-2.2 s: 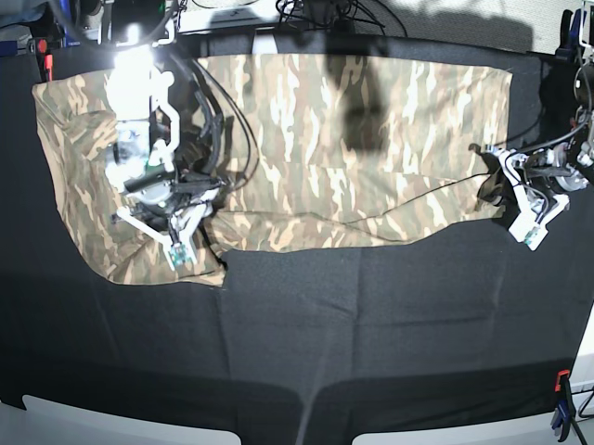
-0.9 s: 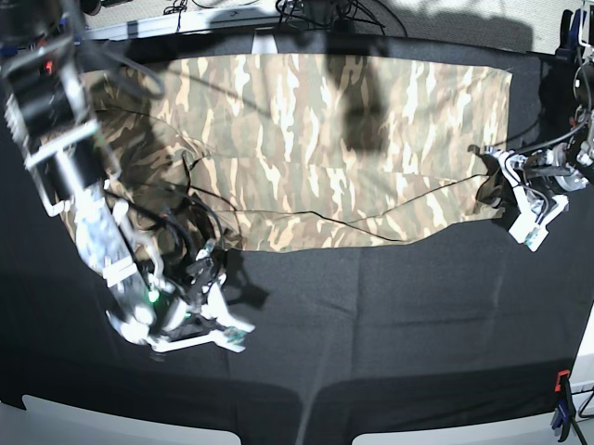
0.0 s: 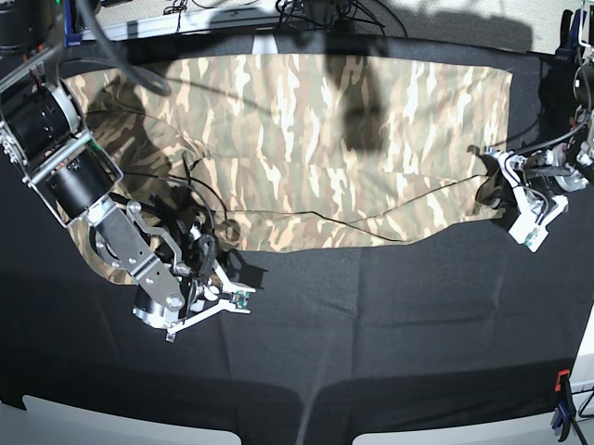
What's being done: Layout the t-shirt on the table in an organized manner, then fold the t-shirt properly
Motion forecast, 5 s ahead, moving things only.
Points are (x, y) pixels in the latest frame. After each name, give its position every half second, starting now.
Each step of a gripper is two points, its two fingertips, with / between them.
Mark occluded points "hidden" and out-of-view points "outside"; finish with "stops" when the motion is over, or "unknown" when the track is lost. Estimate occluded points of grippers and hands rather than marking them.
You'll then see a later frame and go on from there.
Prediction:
camouflage t-shirt: (262, 157) (262, 157) (264, 155) (265, 153) (265, 153) (265, 153) (265, 153) (265, 153) (266, 151) (267, 149) (268, 146)
robot's left gripper: (480, 201)/(480, 200) (479, 201)/(479, 200) (480, 200)/(479, 200) (479, 201)/(478, 200) (467, 199)/(467, 198) (468, 199)/(467, 198) (468, 199)/(467, 198) (468, 199)/(467, 198) (468, 199)/(467, 198) (472, 203)/(471, 202) (473, 230)/(472, 229)
robot's right gripper: (194, 266)/(192, 273) (198, 272)/(198, 272) (157, 207)/(157, 207) (122, 170)/(122, 171) (153, 195)/(142, 220) (161, 200)/(146, 222) (167, 213)/(156, 227) (172, 226)/(172, 226) (182, 121)/(182, 122) (128, 88)/(128, 89) (107, 117)/(107, 118)

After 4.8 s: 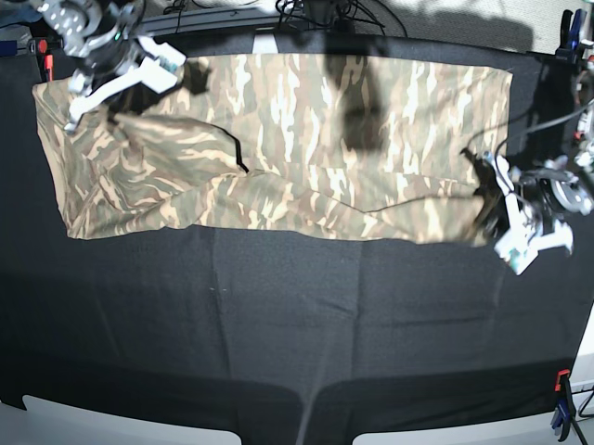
camouflage t-shirt: (268, 147) (267, 145) (266, 142) (265, 138) (264, 135) (257, 130) (257, 130) (257, 131) (257, 131) (257, 131) (255, 140)
robot's left gripper: (479, 225)/(478, 224) (486, 215)/(486, 214) (484, 175)/(484, 174) (481, 163)/(481, 163) (482, 162)/(482, 162) (480, 137)/(480, 137) (486, 134)/(476, 122) (518, 149)/(491, 128) (471, 207)/(437, 184) (469, 165)/(439, 149) (477, 175)/(450, 164)
robot's right gripper: (115, 108)/(115, 109) (100, 121)/(100, 122) (99, 122)/(99, 123) (83, 112)/(83, 113) (50, 114)/(50, 114) (38, 112)/(38, 113) (42, 112)/(42, 113) (70, 96)/(66, 116) (135, 177)/(119, 192) (139, 180)/(121, 188) (143, 204)/(126, 209)

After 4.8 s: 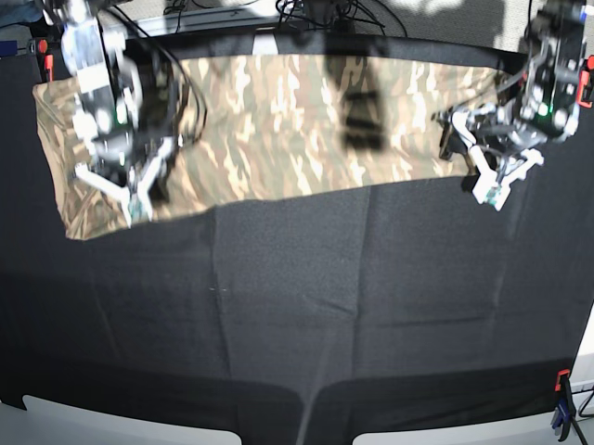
camouflage t-shirt: (256, 133) (252, 151) (252, 150) (252, 150) (252, 150) (252, 150) (252, 150) (252, 150) (252, 150) (252, 151) (246, 153)
robot's left gripper: (472, 171)/(444, 158) (481, 181)/(454, 170) (485, 233)/(452, 218) (525, 231)/(485, 215) (494, 210)/(453, 197) (531, 173)/(496, 163) (500, 115)/(479, 115) (469, 115)/(451, 115) (465, 128)/(447, 128) (459, 126)/(458, 126) (438, 144)/(437, 144)
robot's right gripper: (149, 185)/(132, 191) (142, 210)/(125, 214) (146, 257)/(126, 262) (59, 257)/(43, 252) (43, 238)/(30, 235) (48, 225)/(34, 222) stops

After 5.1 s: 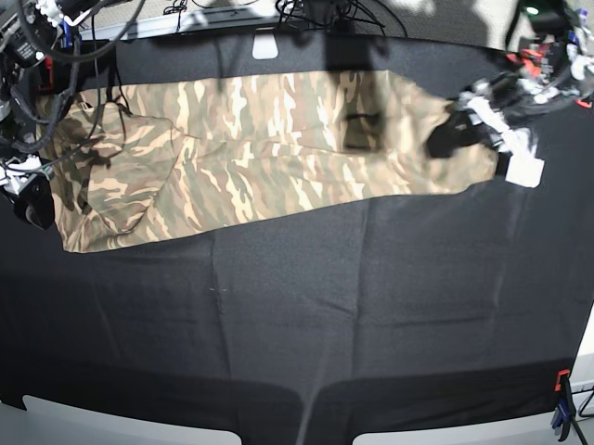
camouflage t-shirt: (245, 154) (204, 155) (192, 155) stops
robot's left gripper: (427, 152)/(425, 152) (296, 147)/(294, 146) (259, 154)/(257, 153) (260, 177)/(230, 151) (260, 177)/(229, 151) (260, 172)/(230, 146) stops
robot's right gripper: (47, 226)/(34, 223) (47, 233)/(34, 231) (47, 233)/(34, 230) (47, 233)/(34, 230) (36, 244)/(24, 241) (35, 247)/(8, 241) (32, 219)/(3, 211) (42, 169)/(22, 158) (72, 160)/(49, 154) (47, 158)/(24, 153) (58, 146)/(37, 140)

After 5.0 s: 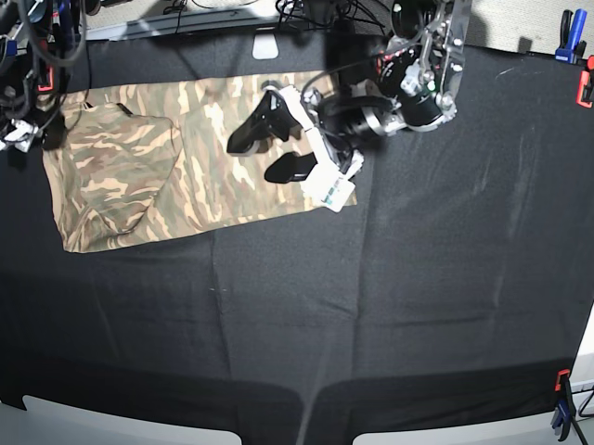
camouflage t-shirt: (190, 155) (190, 155) (192, 154) (193, 154) (194, 153) (183, 191) (197, 193) (213, 192) (228, 191) (237, 187) (245, 183)
robot's left gripper: (262, 171)/(232, 145) (262, 171)/(232, 145) (262, 171)/(232, 145) (262, 171)/(232, 145) (262, 171)/(232, 145) (262, 168)/(232, 142) (274, 155)/(245, 129) (293, 161)/(261, 138) (300, 156)/(268, 133) (357, 153)/(323, 135) (371, 155)/(336, 137)
robot's right gripper: (58, 146)/(37, 140) (69, 151)/(49, 144) (83, 155)/(64, 148) (111, 156)/(96, 154) (96, 174)/(95, 173) (73, 246)/(72, 245) (120, 248)/(118, 248) (183, 241)/(181, 242) (216, 199)/(214, 201) (248, 200)/(246, 201) (276, 164)/(275, 165)

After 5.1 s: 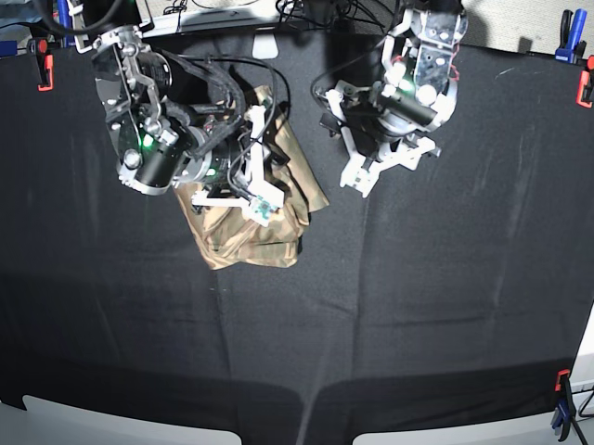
camouflage t-shirt: (247, 182) (253, 176) (259, 171) (265, 165) (267, 169) (269, 172) (270, 174) (270, 174) (270, 174) (273, 175) (277, 177)
robot's left gripper: (371, 155)/(336, 137) (410, 165)/(374, 151) (410, 165)/(374, 151) (367, 163)/(331, 149) (264, 184)/(231, 154) (209, 157)/(179, 120) (215, 114)/(191, 78) (227, 97)/(205, 65) (253, 129)/(229, 98) (288, 139)/(264, 109) (315, 159)/(291, 130)
robot's right gripper: (276, 164)/(275, 166) (310, 143)/(296, 167) (321, 134)/(308, 160) (301, 246)/(281, 270) (276, 296)/(255, 307) (277, 289)/(256, 299) (277, 289)/(256, 299) (278, 274)/(258, 284) (273, 260)/(253, 272) (243, 257)/(225, 265) (241, 232)/(223, 240)

